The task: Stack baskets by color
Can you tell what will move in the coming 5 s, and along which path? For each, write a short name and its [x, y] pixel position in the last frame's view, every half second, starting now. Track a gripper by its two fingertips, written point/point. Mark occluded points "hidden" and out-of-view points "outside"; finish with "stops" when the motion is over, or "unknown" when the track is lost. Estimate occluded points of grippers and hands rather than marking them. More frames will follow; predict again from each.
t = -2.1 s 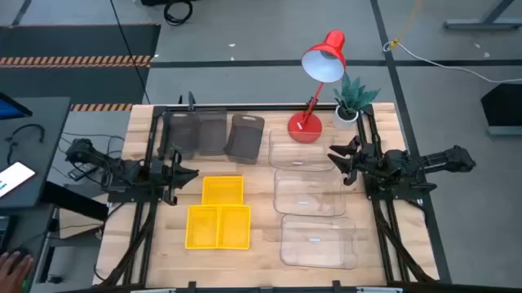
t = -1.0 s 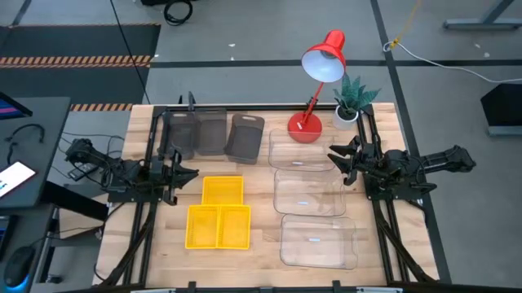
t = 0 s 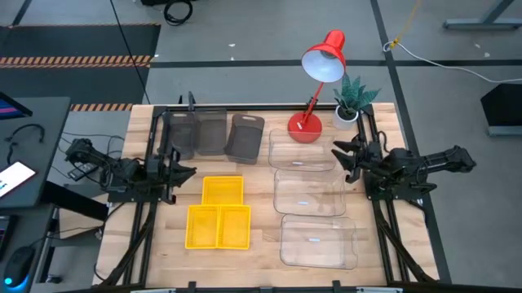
robot's left gripper: [196, 170]/[196, 171] [191, 162]/[191, 163] [188, 159]/[188, 160] [186, 157]/[185, 158] [184, 156]/[184, 157] [185, 156]/[185, 157] [185, 156]/[184, 157] [187, 157]/[187, 159] [190, 160]/[190, 161] stops
robot's right gripper: [332, 148]/[334, 141] [337, 144]/[339, 136] [320, 147]/[323, 139] [315, 153]/[319, 145] [312, 177]/[314, 169] [307, 213]/[306, 203] [305, 253]/[304, 242] [304, 273]/[303, 262] [309, 271]/[309, 258] [311, 269]/[311, 258] [311, 264]/[311, 263]

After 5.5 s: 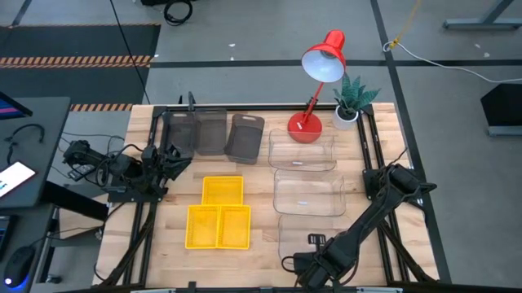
clear plastic basket: [316, 240] [316, 234] [316, 221] [314, 200] [313, 184] [316, 187] [314, 190] [313, 193] [312, 194] stops
robot's right gripper: [312, 270]/[312, 270] [313, 263]/[313, 263] [313, 253]/[313, 252] [303, 224]/[303, 223] [309, 207]/[309, 206] [307, 213]/[307, 213] [307, 219]/[307, 214] [306, 217]/[306, 206] [301, 175]/[302, 166] [290, 162]/[291, 154] [286, 175]/[285, 167]

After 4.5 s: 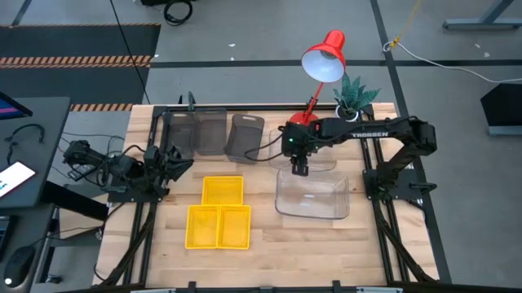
clear plastic basket: [303, 151] [303, 151] [303, 151] [303, 151] [303, 150] [304, 149] [305, 148] [304, 143] [306, 151] [310, 169] [317, 184]
robot's right gripper: [290, 162]/[291, 154] [286, 175]/[285, 167] [287, 173]/[287, 164] [288, 176]/[289, 167] [290, 177]/[290, 170] [293, 175]/[294, 174] [292, 171]/[292, 171] [292, 167]/[292, 167] [293, 178]/[293, 178] [299, 199]/[298, 199] [305, 216]/[305, 216]

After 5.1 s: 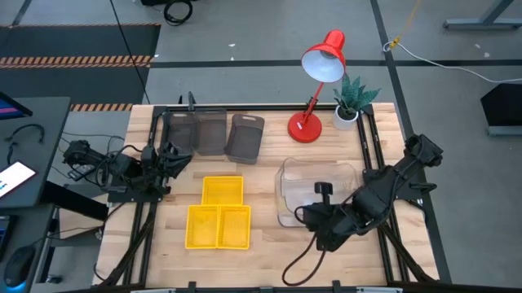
clear plastic basket: [319, 187] [319, 192] [320, 197] stops
robot's left gripper: [190, 158]/[190, 159] [191, 158]/[190, 159] [191, 158]/[191, 160] [191, 159]/[191, 160] [191, 159]/[191, 160] [196, 172]/[195, 173] [194, 186]/[194, 187] [199, 190]/[198, 190] [211, 198]/[210, 203] [211, 219]/[210, 225] [206, 239]/[206, 245]
robot's right gripper: [306, 216]/[306, 216] [310, 218]/[310, 218] [319, 226]/[319, 223] [318, 229]/[317, 219] [308, 220]/[307, 208] [284, 205]/[284, 192] [284, 202]/[283, 190] [289, 193]/[288, 181] [298, 184]/[298, 172] [301, 188]/[301, 176] [301, 189]/[301, 176]

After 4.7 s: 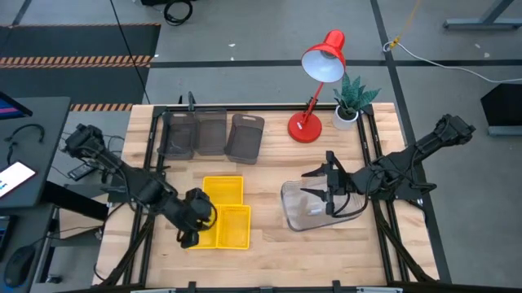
yellow basket: [202, 226] [202, 226] [202, 226] [197, 228] [191, 230] [213, 225] [231, 222] [230, 224] stops
robot's left gripper: [209, 224]/[209, 230] [201, 242]/[201, 248] [201, 241]/[202, 253] [200, 245]/[201, 252] [186, 251]/[186, 252] [208, 245]/[208, 245] [233, 247]/[233, 247] [228, 250]/[228, 251] [227, 247]/[227, 248] [225, 238]/[226, 249] [214, 211]/[215, 219]

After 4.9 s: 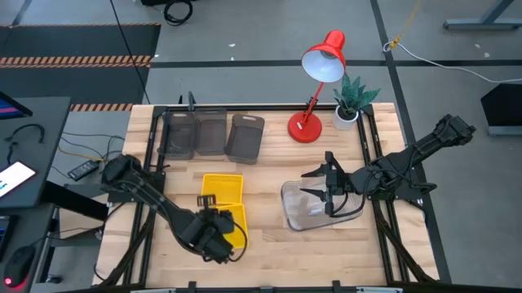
yellow basket: [222, 189] [222, 189] [222, 189] [222, 186] [223, 181] [225, 195] [227, 222] [229, 230] [233, 233] stops
robot's left gripper: [216, 217]/[216, 226] [205, 206]/[205, 212] [209, 200]/[210, 210] [208, 199]/[208, 206] [205, 191]/[205, 192] [209, 190]/[209, 191] [209, 213]/[209, 213] [214, 217]/[214, 217] [221, 223]/[216, 225] [217, 208]/[208, 217] [206, 181]/[205, 188]

